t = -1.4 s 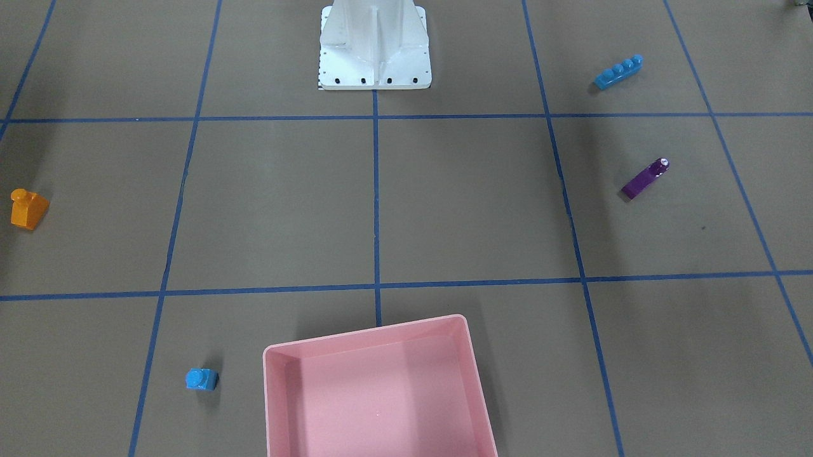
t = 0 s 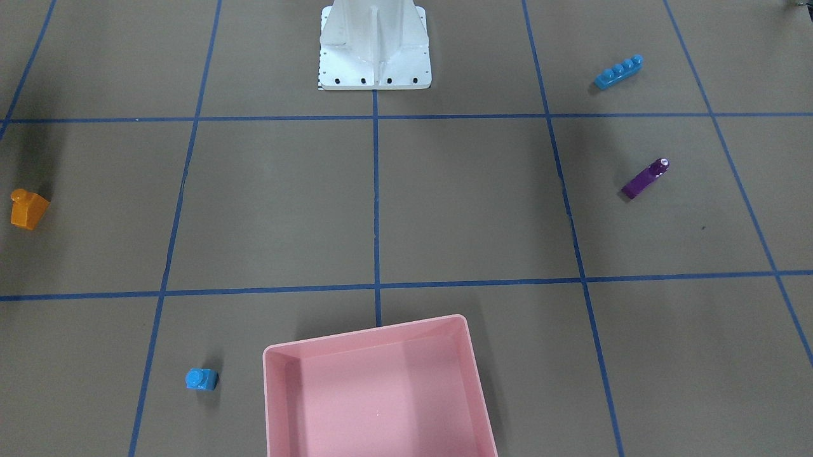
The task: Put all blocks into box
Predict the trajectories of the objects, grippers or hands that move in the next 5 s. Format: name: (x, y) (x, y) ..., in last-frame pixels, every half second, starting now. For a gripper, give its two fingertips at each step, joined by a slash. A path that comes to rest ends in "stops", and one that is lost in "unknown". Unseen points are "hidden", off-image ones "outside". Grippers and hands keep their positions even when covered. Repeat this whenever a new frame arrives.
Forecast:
orange block: (28, 209) (28, 209) (28, 209) (28, 209) (28, 209) (14, 205) (0, 201) (1, 214) (51, 233) (103, 253) (148, 272)
robot's left gripper: outside outside outside outside outside outside/(810, 164) (810, 178)/(760, 166) (739, 180)/(695, 160) (697, 179)/(658, 157) (677, 179)/(641, 156) (665, 183)/(632, 161)
robot's right gripper: outside (31, 213)/outside (49, 212)/(5, 209) (57, 210)/(14, 207) (61, 208)/(31, 206) (40, 208)/(23, 208) (12, 205)/outside (24, 218)/(3, 223) (67, 225)/(46, 233) (133, 248)/(110, 258) (183, 266)/(159, 276)

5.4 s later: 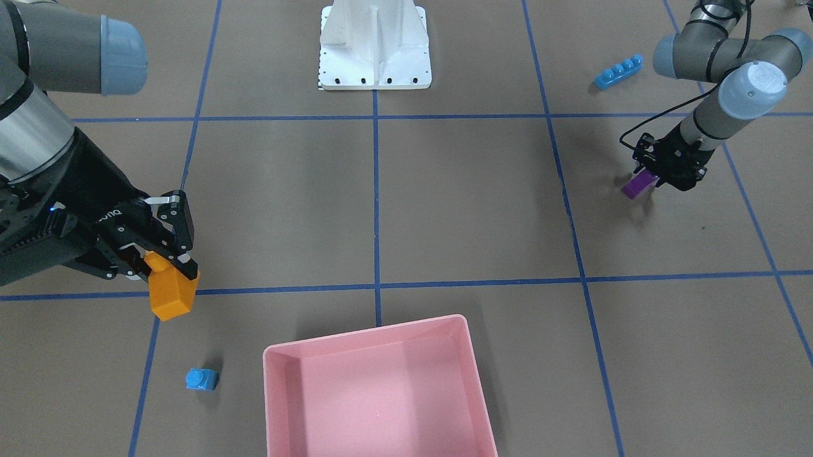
orange block: (170, 287) (217, 335) (264, 383) (302, 418) (317, 418) (332, 419) stops
long purple block: (644, 179) (634, 183) (624, 187) (604, 211) (556, 280) (508, 350) (469, 389) (437, 405) (422, 409) (415, 406) (407, 404)
robot's left gripper: (663, 184)/(636, 168) (644, 172)/(631, 164) (629, 171)/(615, 163) (611, 193)/(594, 185) (558, 242)/(539, 236) (503, 333)/(480, 334) (453, 391)/(431, 395) (436, 396)/(415, 400) (430, 393)/(409, 397) (429, 389)/(403, 395) (429, 370)/(370, 380)
robot's right gripper: (199, 278)/(174, 288) (233, 306)/(208, 315) (275, 359)/(251, 367) (322, 398)/(299, 406) (336, 397)/(282, 410) (258, 379)/(196, 394) (234, 374)/(175, 388) (223, 384)/(167, 396) (227, 382)/(175, 393) (222, 379)/(194, 385) (221, 384)/(201, 389)

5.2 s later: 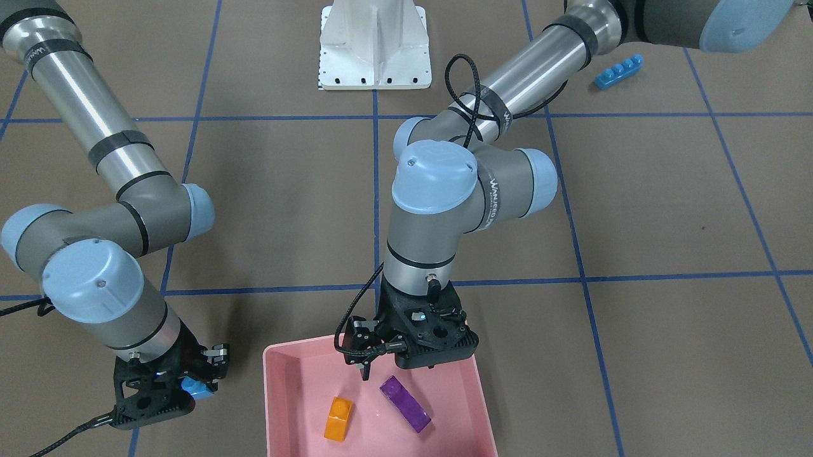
small blue block: (194, 386) (232, 387) (269, 389) (306, 396) (311, 397) (306, 396) stops
robot's left gripper: (426, 352)/(368, 363) (495, 275)/(437, 275) (577, 208)/(523, 198) (633, 154)/(584, 141) (665, 122)/(623, 104) (659, 101)/(623, 81) (656, 81)/(623, 60) (638, 64)/(607, 43) (634, 67)/(604, 47) (632, 72)/(603, 52) (632, 75)/(603, 56)
robot's right gripper: (219, 384)/(198, 390) (235, 385)/(213, 392) (304, 391)/(281, 398) (329, 394)/(307, 402) (348, 381)/(290, 396) (294, 323)/(229, 328) (220, 250)/(153, 247) (142, 215)/(76, 211) (71, 193)/(4, 193) (25, 172)/outside (1, 159)/outside

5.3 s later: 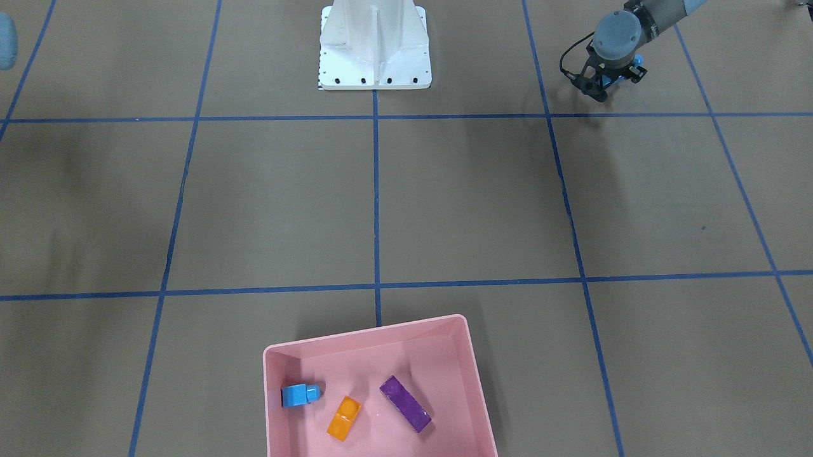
long blue studded block: (617, 72) (613, 71) (608, 64) (603, 57) (597, 73) (589, 90) (581, 106) (549, 123) (535, 138) (522, 154) (497, 197)
robot's left gripper: (632, 76)/(604, 58) (621, 71)/(610, 64) (615, 60)/(603, 53) (615, 55)/(602, 49) (610, 70)/(596, 64) (595, 89)/(581, 83) (587, 104)/(572, 98) (558, 120)/(542, 115) (534, 142)/(517, 137) (529, 167)/(510, 162) (514, 209)/(495, 204)

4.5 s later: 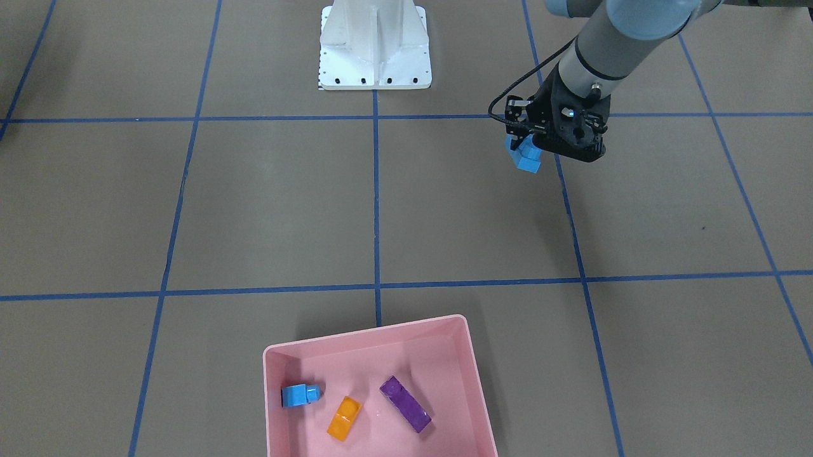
long blue studded block: (523, 152) (498, 194) (473, 237) (448, 283) (423, 341) (401, 396) (395, 427) (391, 451) stops
green block: hidden hidden hidden hidden hidden hidden hidden hidden (106, 326) (245, 361) (360, 382)
robot's left gripper: (529, 165)/(511, 160) (515, 207)/(495, 202) (485, 242)/(465, 239) (461, 276)/(441, 277) (433, 352)/(413, 359) (411, 382)/(394, 395) (445, 355)/(408, 387) (553, 346)/(514, 375) (660, 302)/(620, 322) (701, 257)/(660, 274) (733, 231)/(686, 243)
robot's right gripper: outside outside outside outside outside outside outside (18, 288)/outside (211, 344)/(184, 351) (316, 380)/(293, 388) (353, 379)/(304, 391)

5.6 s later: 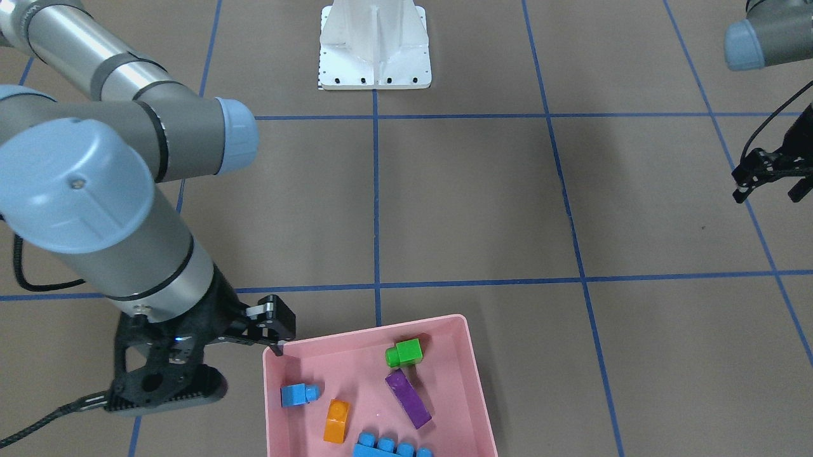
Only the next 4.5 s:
robot's left gripper: (789, 201)/(737, 202) outside/(795, 164) outside outside outside outside outside outside stops
robot's right gripper: (282, 350)/(213, 362) (140, 304)/(65, 321) outside outside outside outside outside stops

